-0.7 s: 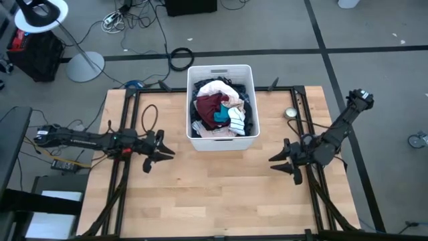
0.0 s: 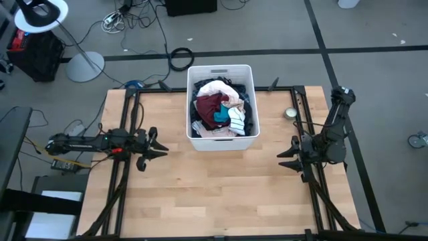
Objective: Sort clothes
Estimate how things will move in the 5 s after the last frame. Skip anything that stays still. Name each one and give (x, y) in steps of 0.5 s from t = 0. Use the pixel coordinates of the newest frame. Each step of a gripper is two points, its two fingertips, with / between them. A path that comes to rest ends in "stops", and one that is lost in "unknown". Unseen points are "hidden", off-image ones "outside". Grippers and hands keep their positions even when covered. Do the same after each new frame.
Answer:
robot's left gripper: (169, 151)/(168, 155) (168, 150)/(167, 154) (168, 149)/(167, 153) (168, 149)/(167, 153) (168, 149)/(167, 153) (168, 149)/(167, 153) (170, 144)/(169, 148) stops
robot's right gripper: (279, 163)/(277, 156) (281, 162)/(278, 156) (271, 157)/(269, 150) (268, 147)/(266, 140) (266, 134)/(267, 128) (263, 133)/(265, 127) stops

